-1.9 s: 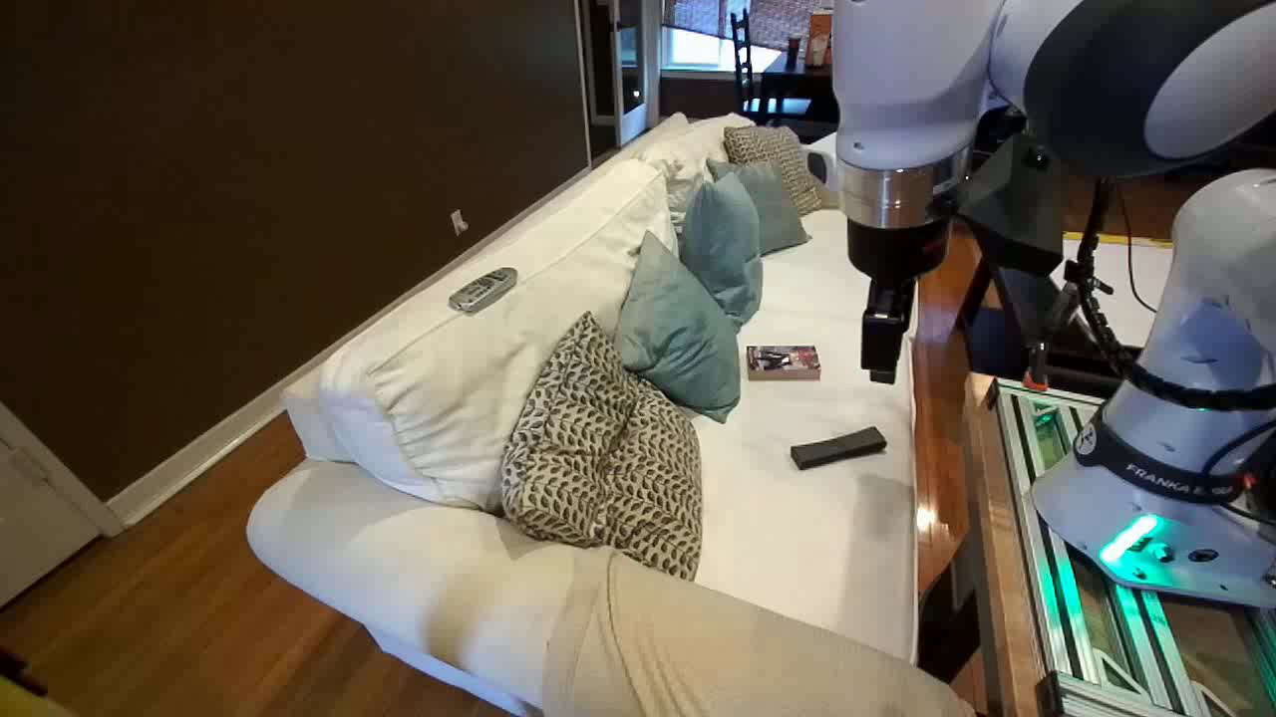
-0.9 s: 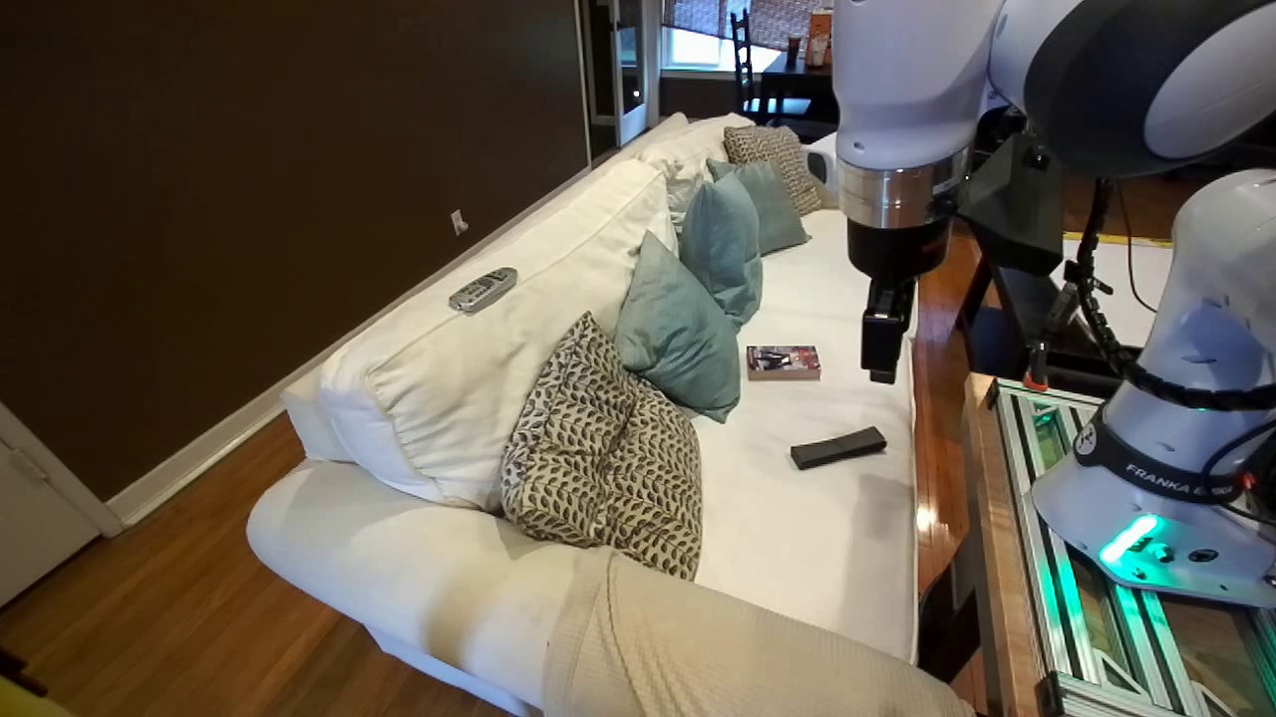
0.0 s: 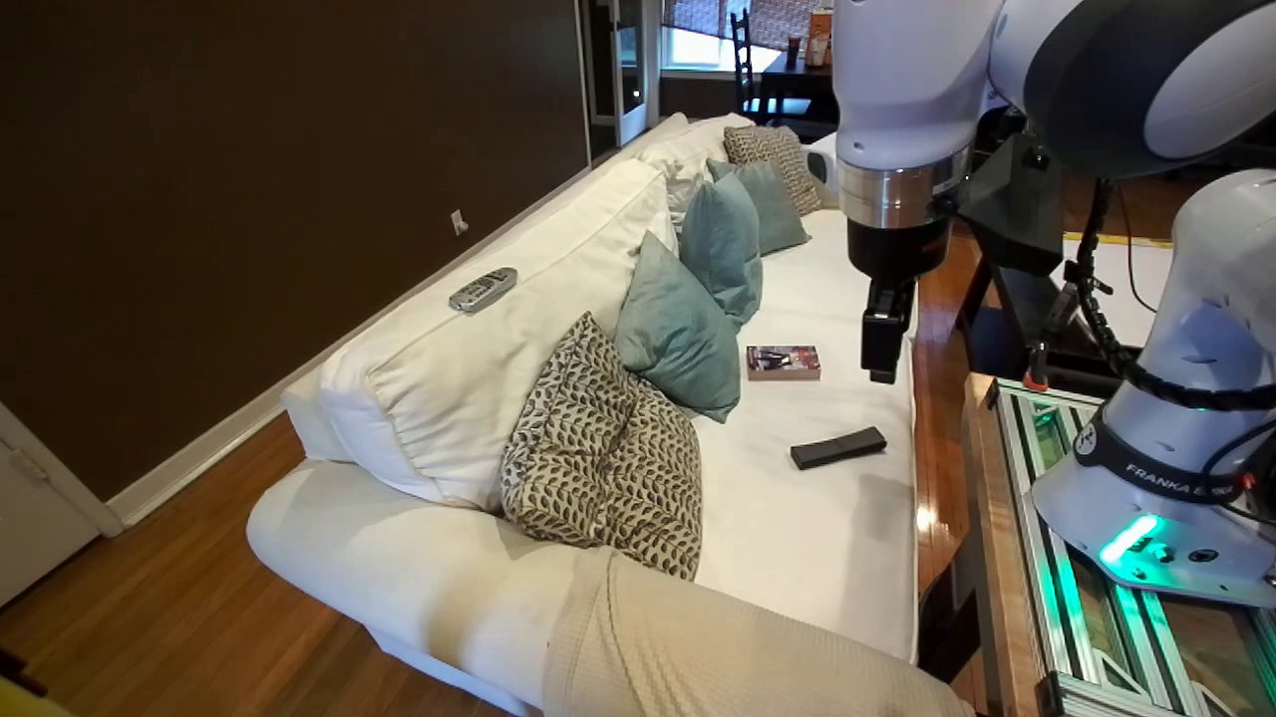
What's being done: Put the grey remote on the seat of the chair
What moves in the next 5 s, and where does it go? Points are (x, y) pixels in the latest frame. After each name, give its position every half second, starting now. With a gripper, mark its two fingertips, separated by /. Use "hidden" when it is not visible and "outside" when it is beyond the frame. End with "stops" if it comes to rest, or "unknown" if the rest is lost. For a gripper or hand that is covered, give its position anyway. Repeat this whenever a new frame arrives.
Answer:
gripper: (896, 312)/(882, 375) (855, 251)/(839, 311) (772, 164)/(748, 213) (742, 132)/(713, 172) (742, 131)/(712, 172) (741, 129)/(711, 170) (734, 120)/(694, 150) (710, 123)/(661, 145) (689, 127)/(638, 147) (683, 127)/(633, 145) (637, 132)/(603, 156)

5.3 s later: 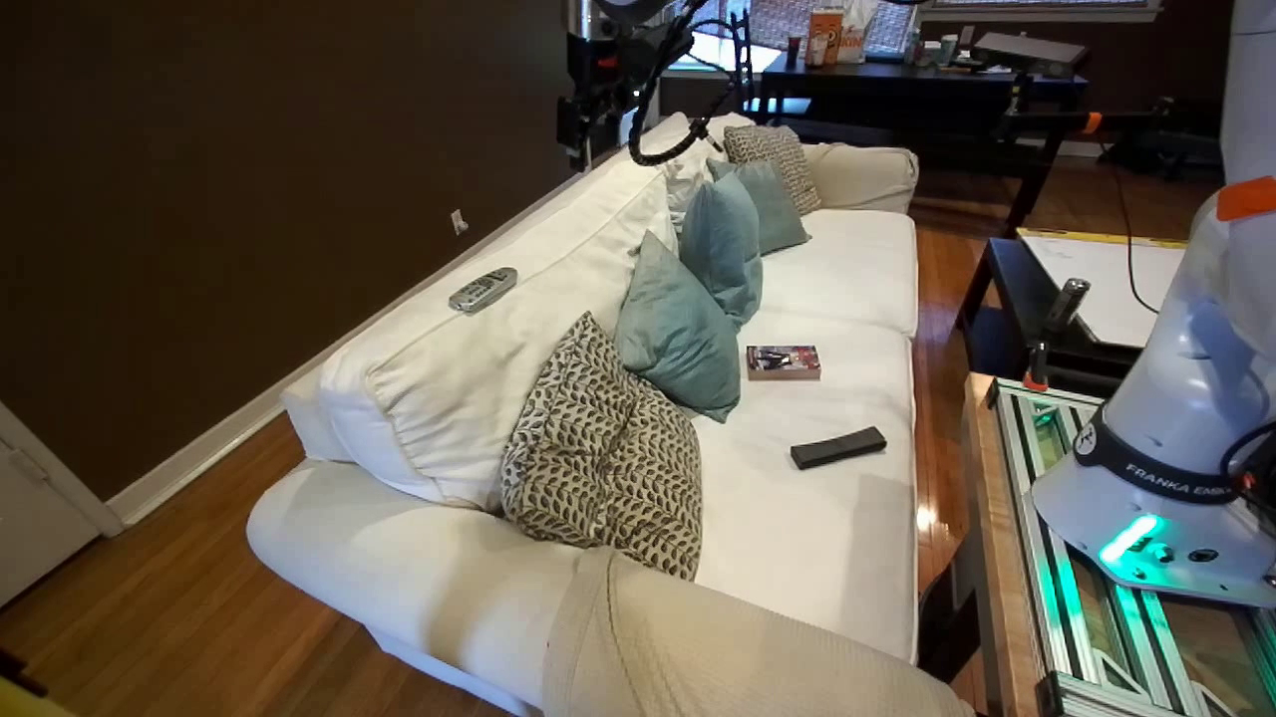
gripper: (611, 143)/(581, 169) (593, 165)/(552, 183) (581, 196)/(531, 207) (559, 221)/(507, 229) (558, 219)/(507, 227) (539, 228)/(490, 235) (535, 252)/(487, 262) (530, 267)/(481, 272) (530, 275)/(480, 274) (525, 281)/(475, 277) (522, 289)/(472, 284)

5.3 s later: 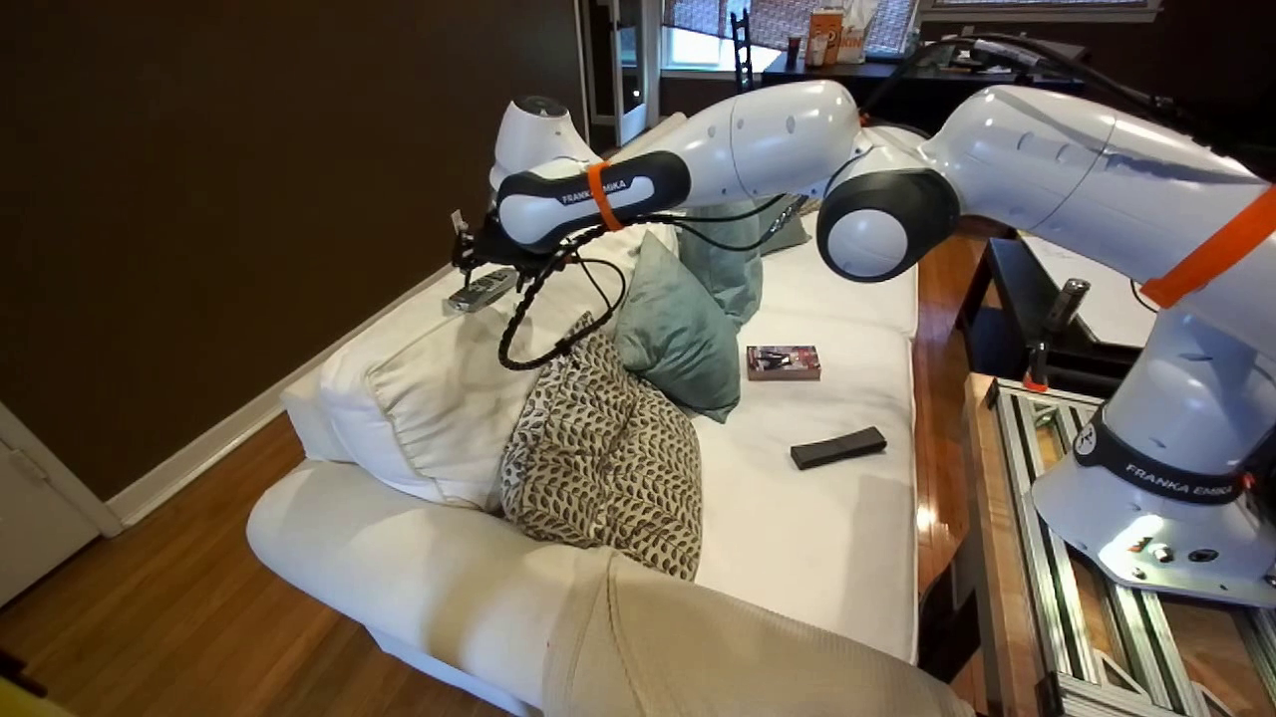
grey remote: (482, 289) (484, 288) (485, 287) (487, 287) (489, 288) (489, 283) (483, 262) (481, 239) (488, 228) (499, 219) (522, 218)
gripper: (518, 288)/(470, 283) (503, 285)/(478, 282) (512, 280)/(468, 274) (516, 288)/(467, 283) (513, 296)/(469, 292) (501, 291)/(473, 288) (497, 274)/(468, 269) (489, 248)/(460, 240) (497, 233)/(468, 223) (512, 232)/(483, 223) (535, 233)/(506, 223)

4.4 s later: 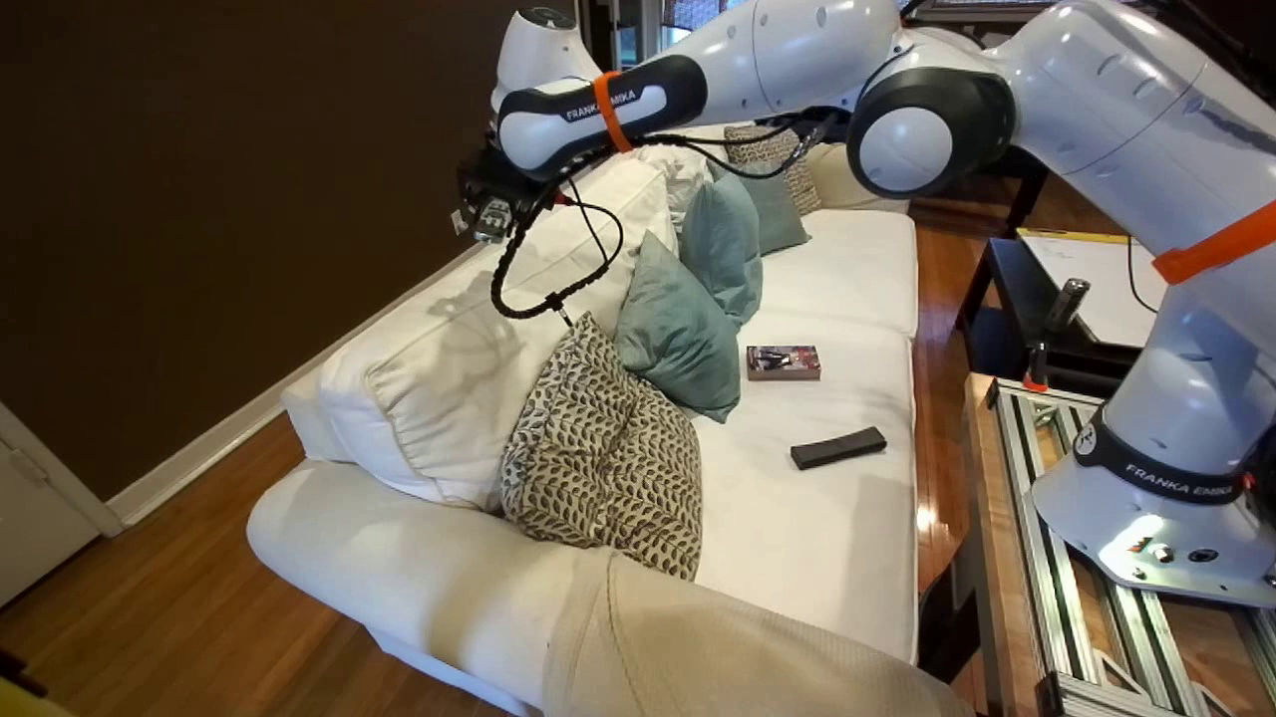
grey remote: (494, 219) (516, 217) (545, 223) (582, 240) (613, 256) (643, 273) (672, 289) (701, 324) (738, 362) (757, 388) (770, 409)
gripper: (509, 232)/(480, 223) (530, 232)/(502, 222) (558, 239)/(529, 229) (596, 257)/(567, 247) (645, 272)/(618, 261) (685, 302)/(660, 291) (683, 301)/(658, 290) (717, 339)/(695, 329) (748, 383)/(729, 373) (756, 403)/(738, 393) (779, 416)/(762, 406)

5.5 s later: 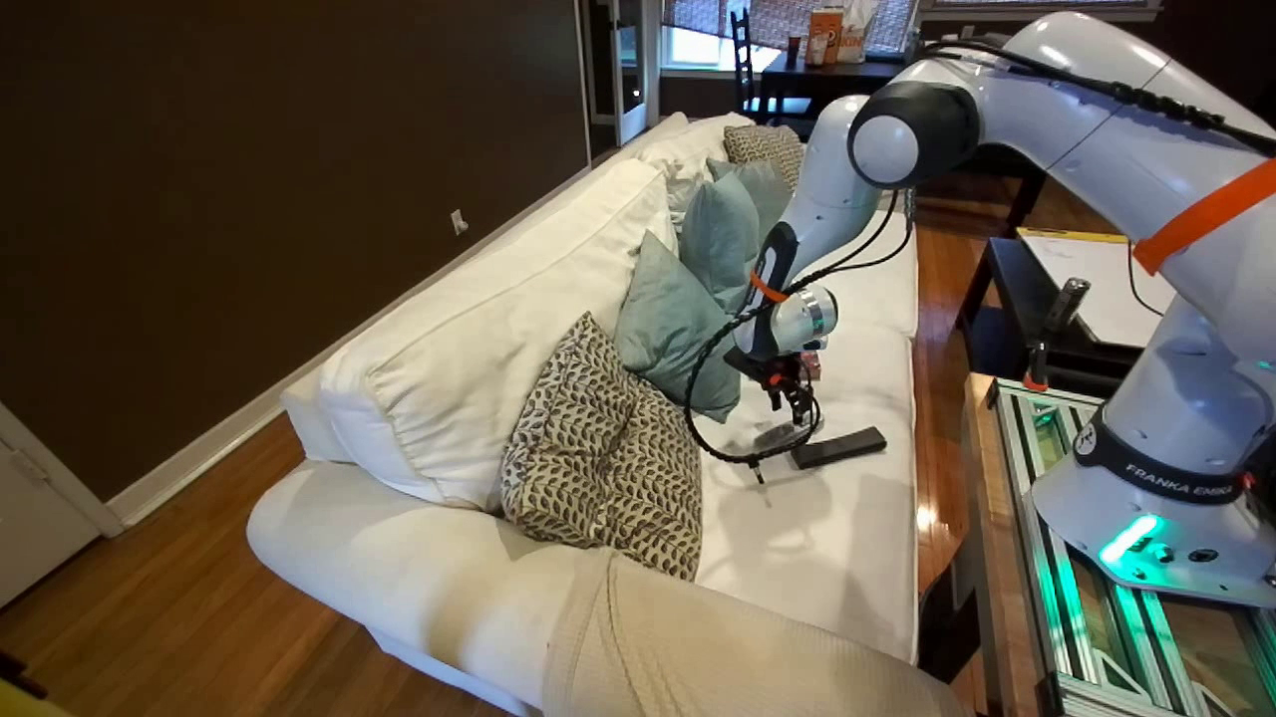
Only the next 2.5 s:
gripper: (798, 421)/(779, 410) (795, 407)/(766, 390) (816, 366)/(777, 358) (815, 335)/(770, 335) (822, 322)/(775, 327) (834, 308)/(786, 313)

